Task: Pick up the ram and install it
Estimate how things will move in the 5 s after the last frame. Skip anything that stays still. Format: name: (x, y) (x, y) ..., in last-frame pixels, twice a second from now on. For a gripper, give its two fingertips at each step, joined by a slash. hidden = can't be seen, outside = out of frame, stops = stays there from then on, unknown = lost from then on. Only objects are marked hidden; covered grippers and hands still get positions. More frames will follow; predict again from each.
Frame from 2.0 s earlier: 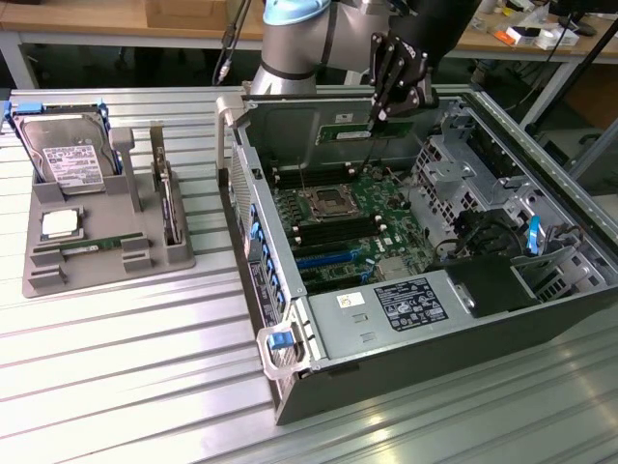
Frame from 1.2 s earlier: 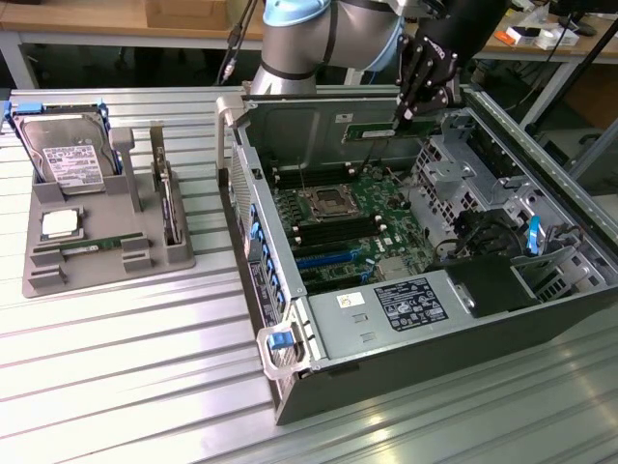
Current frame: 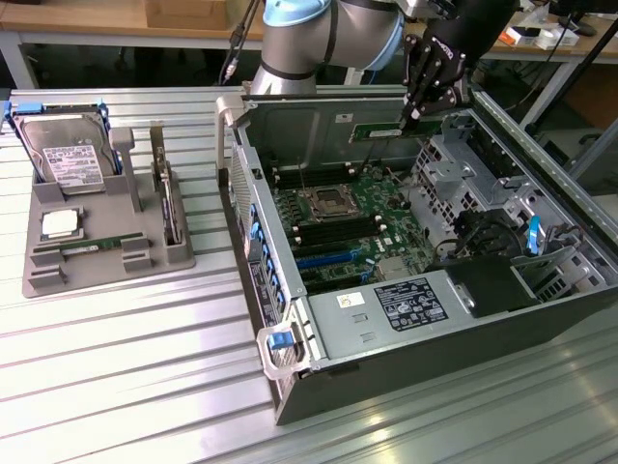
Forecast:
green RAM stick: (398, 130) (396, 134) (394, 135) (393, 139) (391, 142) (390, 144) (389, 148) (387, 151) (387, 154) stops
gripper: (404, 125)/(405, 126) (403, 127)/(404, 128) (401, 131)/(402, 132) (400, 133)/(401, 134) (399, 137)/(399, 138) (398, 140)/(398, 141) (396, 143)/(397, 144) (395, 146)/(396, 147) (394, 149)/(394, 150) stops

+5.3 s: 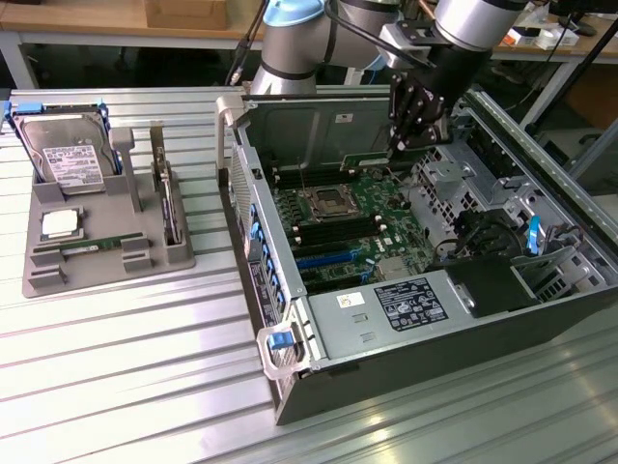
green RAM stick: (384, 159) (383, 161) (382, 163) (381, 165) (380, 167) (379, 170) (378, 172) (377, 174) stops
gripper: (392, 154)/(392, 155) (391, 156)/(391, 157) (390, 158)/(390, 159) (389, 161)/(389, 162) (388, 163)/(388, 165) (387, 166)/(387, 167) (386, 168)/(386, 169) (385, 170)/(386, 171) stops

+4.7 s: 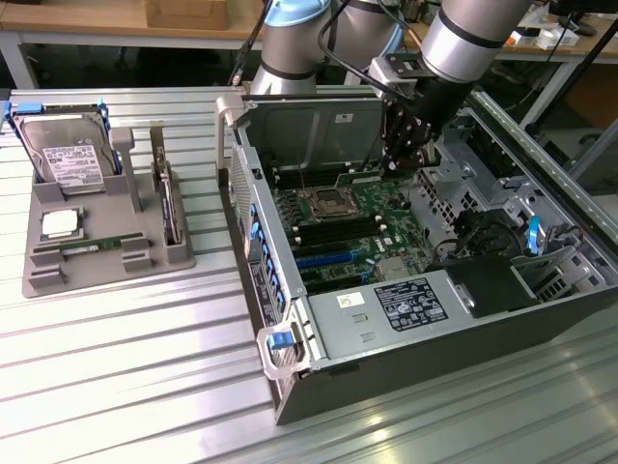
green RAM stick: (376, 177) (375, 178) (375, 179) (374, 181) (374, 182) (373, 184) (372, 186) (368, 192) (364, 198) (360, 204) (356, 210)
gripper: (384, 172)/(384, 173) (383, 174)/(383, 175) (382, 175)/(383, 176) (381, 177)/(382, 178) (381, 178)/(381, 179) (380, 180)/(380, 181) (379, 181)/(379, 182) (375, 185)/(376, 186) (370, 188)/(371, 189) (367, 197)/(367, 198) (364, 206)/(364, 207)

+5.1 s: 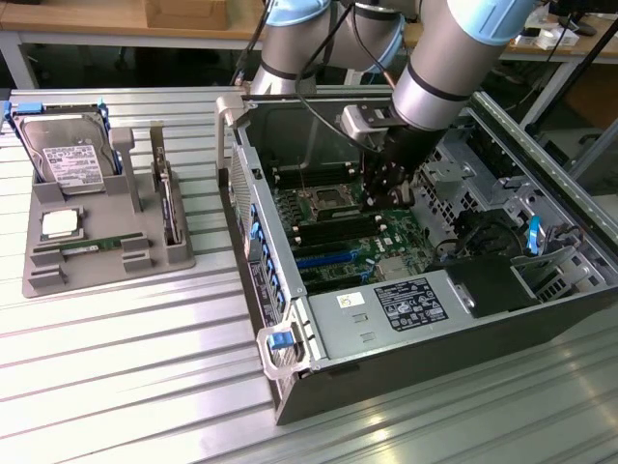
green RAM stick: (355, 212) (352, 217) (348, 222) (346, 225) (345, 228) stops
gripper: (362, 207)/(362, 208) (359, 214)/(359, 215) (356, 218)/(357, 219) (354, 219)/(355, 221) (352, 223)/(352, 225) stops

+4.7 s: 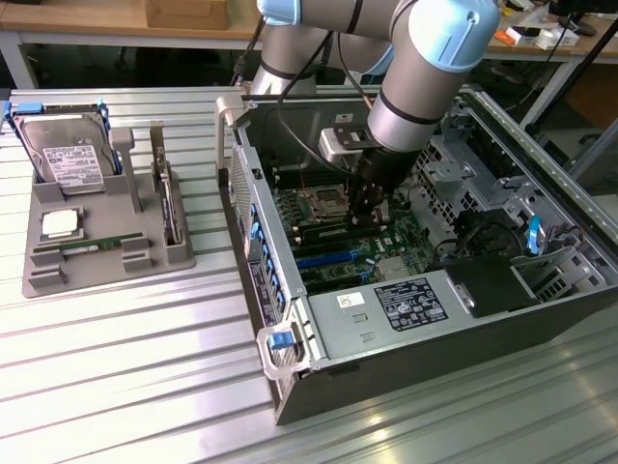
gripper: (348, 225)/(349, 226) (348, 226)/(348, 227) (347, 223)/(350, 228) (352, 218)/(352, 218) (372, 215)/(372, 215) (398, 212)/(398, 212) (408, 202)/(408, 202) (410, 199)/(410, 199) (401, 202)/(401, 202) (388, 210)/(388, 210) (383, 215)/(383, 215)

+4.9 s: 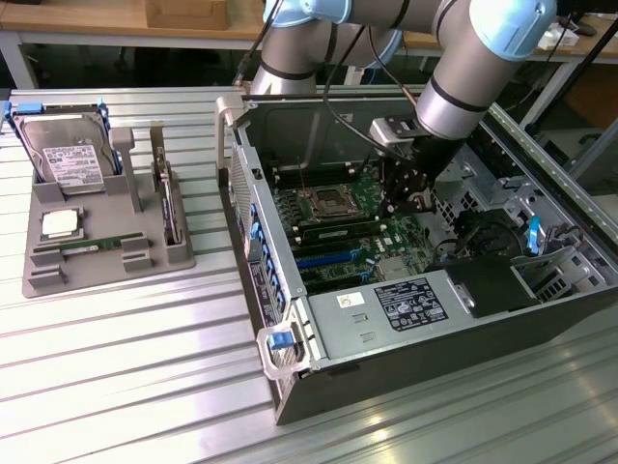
gripper: (384, 214)/(384, 214) (382, 218)/(382, 218) (383, 216)/(383, 216) (371, 216)/(371, 216) (352, 219)/(352, 219) (333, 222)/(333, 222) (316, 225)/(316, 225) (315, 228)/(315, 228) (314, 230)/(314, 230) (317, 224)/(318, 224) (347, 220)/(347, 220)

